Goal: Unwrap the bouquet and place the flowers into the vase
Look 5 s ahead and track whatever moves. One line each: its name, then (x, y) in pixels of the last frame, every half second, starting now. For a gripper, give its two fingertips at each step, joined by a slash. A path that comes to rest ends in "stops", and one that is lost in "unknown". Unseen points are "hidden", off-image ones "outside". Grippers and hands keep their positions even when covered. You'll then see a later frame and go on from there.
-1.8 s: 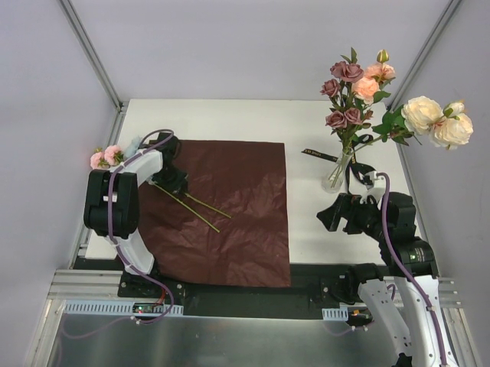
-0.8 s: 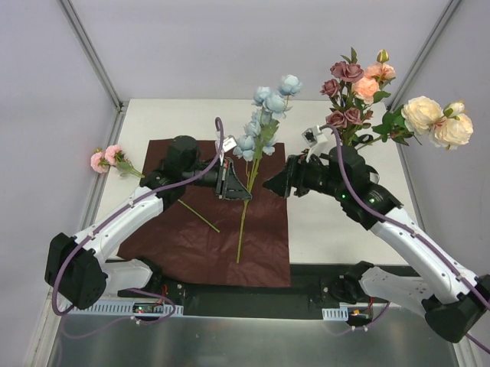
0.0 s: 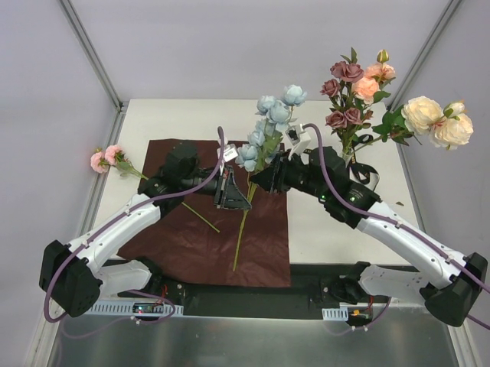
blue flower stem: (263, 162) (325, 121) (388, 81) (383, 77) (372, 84) (366, 103) (363, 116) (361, 122) (359, 126) stops
cream rose stem: (410, 136) (410, 136) (410, 136) (413, 132) (413, 134) (414, 134) (416, 135) (415, 139) (417, 131) (422, 127) (422, 122)
mauve rose stem: (345, 115) (345, 115) (345, 115) (345, 115) (342, 114) (342, 114) (342, 114) (337, 117) (335, 119) (339, 120) (337, 123)
peach rose stem: (364, 111) (364, 111) (364, 111) (364, 112) (363, 112) (363, 112) (364, 112) (360, 113) (355, 113) (359, 114) (354, 115)
robot's left gripper: (252, 205)/(252, 205) (246, 195)/(251, 207) (243, 195)/(250, 207) (243, 194)/(251, 206) (243, 195)/(251, 207) (243, 195)/(251, 207) (243, 195)/(251, 207) (243, 195)/(251, 207) (243, 195)/(251, 207) (238, 194)/(249, 204) (226, 188)/(241, 194)
robot's right gripper: (251, 177)/(255, 175) (289, 152)/(289, 152) (380, 97)/(380, 97) (380, 82)/(380, 82) (369, 89)/(369, 89) (365, 108)/(365, 108) (362, 126)/(362, 126) (357, 134)/(357, 134) (353, 139)/(354, 138) (347, 142)/(363, 142) (343, 142)/(369, 143)

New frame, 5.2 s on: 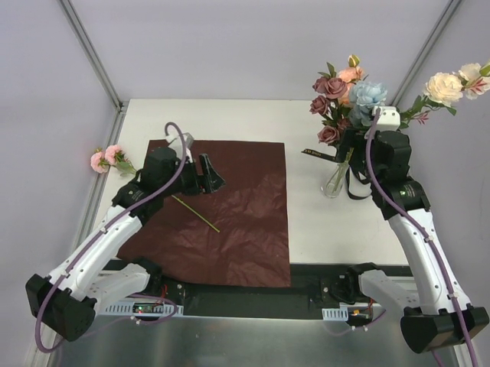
pink rose stem: (149, 184) (149, 184) (149, 184) (149, 184) (149, 184) (153, 167) (196, 146) (226, 142) (230, 145) (229, 143) (335, 119)
cream rose stem: (419, 118) (420, 128) stops
robot's left gripper: (205, 182)/(223, 181) (162, 197)/(182, 179) (153, 210)/(163, 191) (160, 200)/(167, 187) (165, 195)/(167, 191) (170, 176)/(170, 176) (205, 173)/(205, 173) (223, 185)/(223, 185) (225, 189)/(225, 189) (226, 191)/(226, 191) (222, 186)/(230, 197)
robot's right gripper: (339, 143)/(367, 144) (333, 153)/(363, 154) (314, 188)/(339, 186) (314, 198)/(339, 195) (313, 202)/(338, 199) (303, 206)/(328, 202) (265, 195)/(287, 187) (228, 163)/(244, 158) (221, 159)/(226, 157) (224, 158)/(224, 158) (287, 158)/(287, 158)

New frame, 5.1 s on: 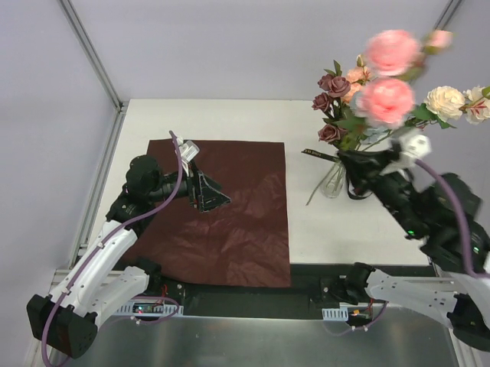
blue flower stem: (361, 132) (361, 132) (361, 132) (361, 132) (361, 132) (361, 132) (361, 132) (363, 135) (366, 141) (370, 144) (376, 145)
pink rose stem: (375, 111) (384, 77) (389, 70) (381, 70) (381, 73) (392, 73) (394, 77) (384, 87) (368, 100) (365, 112) (373, 116)
cream rose stem: (420, 128) (420, 128) (420, 128) (420, 128) (420, 128) (420, 128) (420, 128) (416, 137) (410, 153) (397, 173) (412, 152)
mauve rose stem: (334, 125) (334, 125) (334, 125) (334, 125) (334, 125) (334, 125) (334, 125) (340, 125) (350, 126) (369, 130) (358, 127)
peach rose stem: (353, 115) (353, 115) (353, 115) (353, 115) (353, 115) (353, 115) (353, 115) (361, 119) (376, 127) (392, 141) (379, 130)
robot's right gripper: (338, 149)/(338, 149) (371, 110)/(371, 110) (370, 97)/(370, 97) (365, 95)/(365, 95) (363, 103)/(363, 103) (374, 102)/(374, 102) (378, 105)/(378, 105) (371, 111)/(371, 111) (361, 125)/(361, 125) (360, 136)/(360, 136) (366, 138)/(366, 138)

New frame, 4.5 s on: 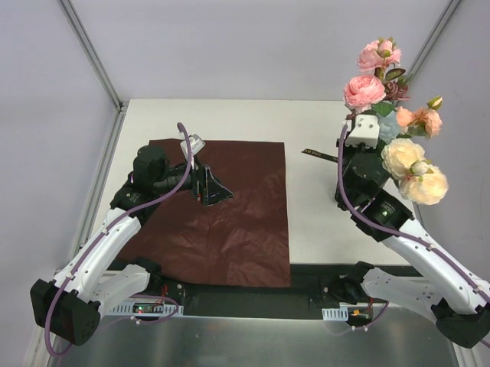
blue flower stem: (370, 144) (376, 145) (380, 145) (379, 146) (382, 150) (393, 154) (391, 148) stops
pink rose stem: (365, 112) (373, 116) (378, 119) (378, 120) (384, 127) (404, 144) (400, 138) (398, 138) stops
cream rose stem: (397, 173) (412, 152) (422, 139) (421, 141) (420, 143) (420, 141) (422, 132) stops
mauve rose stem: (369, 130) (358, 127) (351, 124) (352, 123) (352, 125) (358, 130) (348, 132) (343, 133) stops
peach rose stem: (392, 141) (379, 130) (371, 122) (371, 123) (371, 124) (373, 125) (359, 124) (354, 124) stops
robot's left gripper: (222, 181)/(233, 193) (222, 181)/(233, 193) (222, 181)/(233, 193) (222, 181)/(233, 193) (222, 181)/(233, 193) (223, 181)/(234, 193) (223, 181)/(234, 193) (223, 181)/(234, 192) (223, 182)/(234, 192) (223, 174)/(235, 183) unknown
robot's right gripper: (360, 136)/(360, 136) (366, 138)/(366, 138) (363, 138)/(363, 138) (358, 141)/(361, 141) (350, 144)/(363, 145) (343, 157)/(376, 158) (338, 158)/(372, 156) (335, 173)/(368, 170) (342, 193)/(374, 189) (343, 204)/(375, 199) unknown

